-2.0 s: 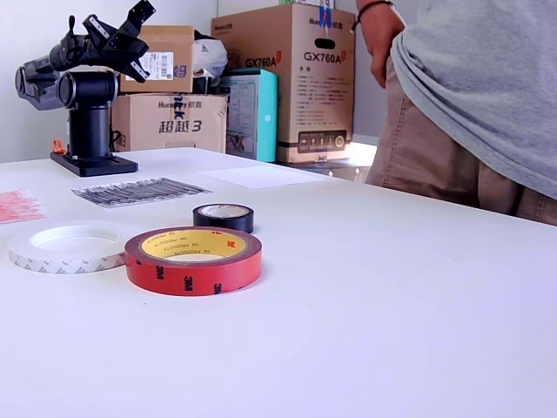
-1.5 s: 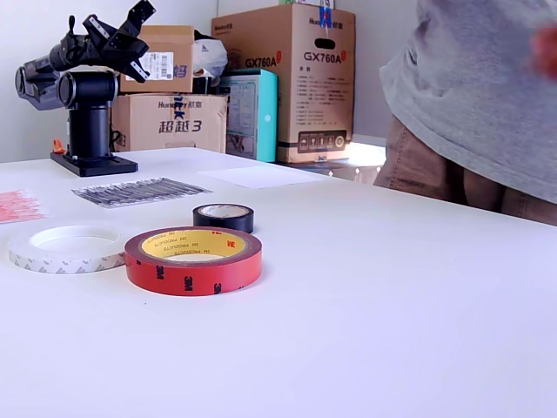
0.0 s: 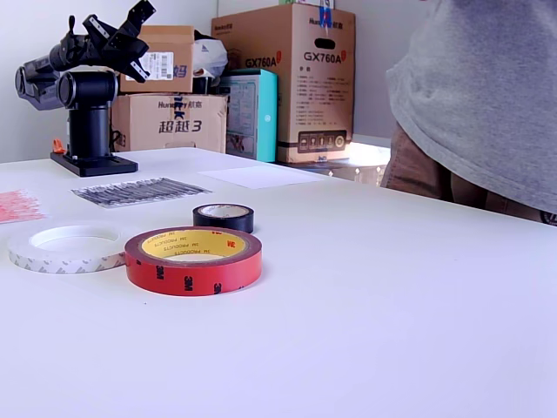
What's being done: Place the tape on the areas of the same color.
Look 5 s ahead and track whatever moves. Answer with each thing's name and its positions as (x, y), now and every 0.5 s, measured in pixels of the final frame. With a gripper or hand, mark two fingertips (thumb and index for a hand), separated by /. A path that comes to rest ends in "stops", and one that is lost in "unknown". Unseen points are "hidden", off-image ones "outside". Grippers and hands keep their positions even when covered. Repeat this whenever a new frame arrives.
black robot gripper: (140, 46)/(144, 50) (139, 46)/(144, 50) (144, 0)/(149, 3) outside outside outside (173, 41)/(181, 40) (201, 107)/(210, 106) (208, 192)/(217, 191) (206, 201)/(216, 200) (201, 191)/(212, 190)
hand on the right: outside outside outside outside (453, 98)/(461, 111) (533, 226)/(543, 236) stops

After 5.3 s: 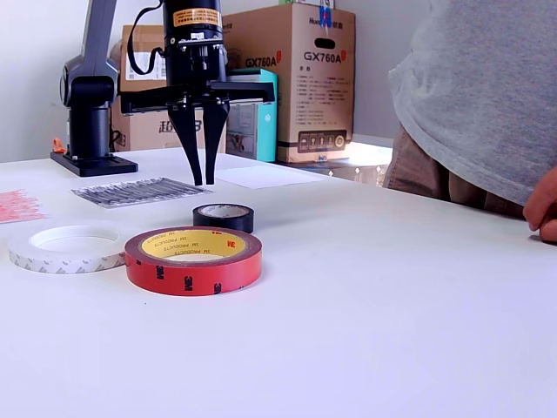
black tape roll: (223, 219) (223, 219) (223, 219) (221, 219) (215, 198) (196, 148) (167, 134) (159, 162) (159, 161) (151, 155) (147, 159)
black robot gripper: (198, 185)/(210, 184) (188, 200)/(215, 198) (178, 216)/(217, 212) (181, 225)/(208, 222) (184, 207)/(199, 205) (169, 157)/(183, 154) (147, 142)/(159, 138) (141, 169)/(152, 166) (142, 167)/(154, 165) (133, 161)/(145, 160) (126, 167)/(137, 165)

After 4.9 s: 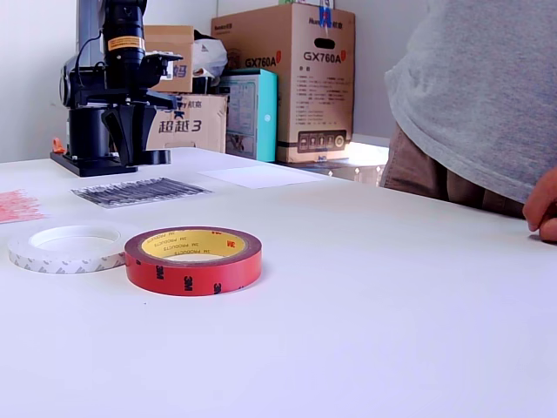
black tape roll: (148, 158) (142, 164) (137, 171) (137, 177) (137, 183) stops
black robot gripper: (127, 165)/(138, 164) (120, 172)/(132, 170) (114, 177)/(127, 176) (111, 181)/(131, 179) (109, 185)/(135, 182) (115, 165)/(146, 164) (120, 128)/(159, 129) (114, 96)/(161, 94) (80, 113)/(131, 110) (70, 145)/(123, 144) (87, 173)/(138, 173)

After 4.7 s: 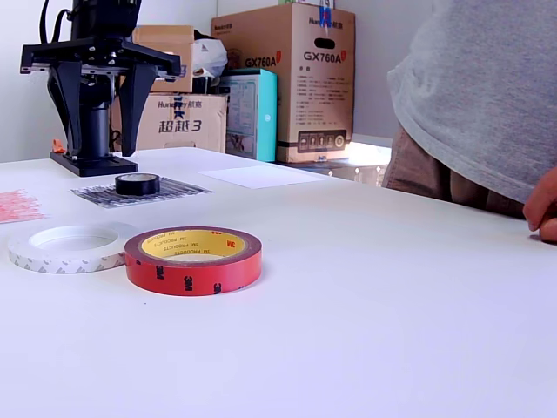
white tape roll: (76, 246) (76, 246) (76, 246) (76, 246) (76, 246) (76, 246) (76, 246) (76, 246) (76, 240) (77, 224) (168, 181)
black robot gripper: (74, 155)/(127, 156) (95, 185)/(146, 184) (111, 208)/(161, 206) (115, 218)/(164, 215) (105, 222)/(155, 219) (101, 222)/(151, 219) (105, 226)/(154, 223) (107, 236)/(155, 233) (110, 237)/(152, 233) (116, 223)/(146, 219) (193, 182)/(214, 179)
hand on the left: outside outside outside outside outside outside outside outside outside (429, 123)/(440, 148) (462, 93)/(466, 122)

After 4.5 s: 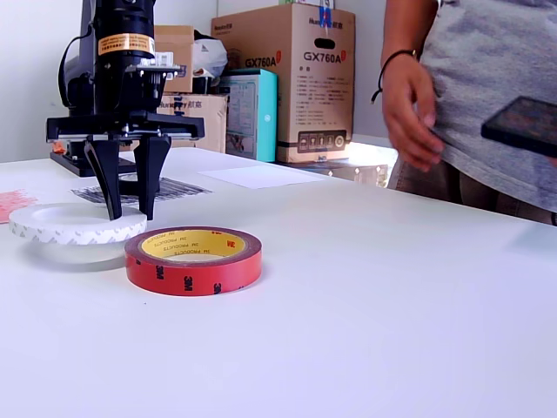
white tape roll: (77, 224) (168, 181) (259, 138) (298, 137) (287, 146) (274, 149) (269, 154) (263, 160) (263, 161) (265, 162) (265, 170)
black robot gripper: (116, 223)/(146, 219) (193, 182)/(214, 179) (270, 142)/(281, 138) (299, 140)/(305, 137) (283, 149)/(288, 147) (269, 152)/(274, 150) (262, 158)/(268, 156) (256, 164)/(262, 161) stops
hand on the left: (429, 123)/(440, 148) (462, 93)/(466, 122) (495, 63)/(491, 96) outside outside outside outside outside outside outside outside

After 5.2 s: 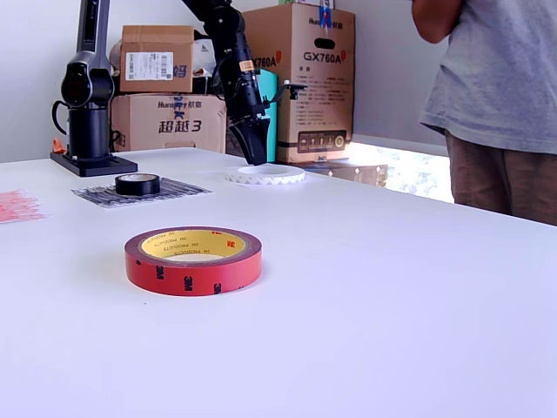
black robot gripper: (253, 165)/(263, 162) (242, 114)/(257, 114) (231, 64)/(251, 66) (198, 36)/(226, 37) (159, 40)/(195, 38) (151, 62)/(191, 58) (130, 96)/(173, 91) (112, 139)/(157, 133) (109, 202)/(152, 199) (109, 215)/(153, 212) (111, 217)/(171, 212)

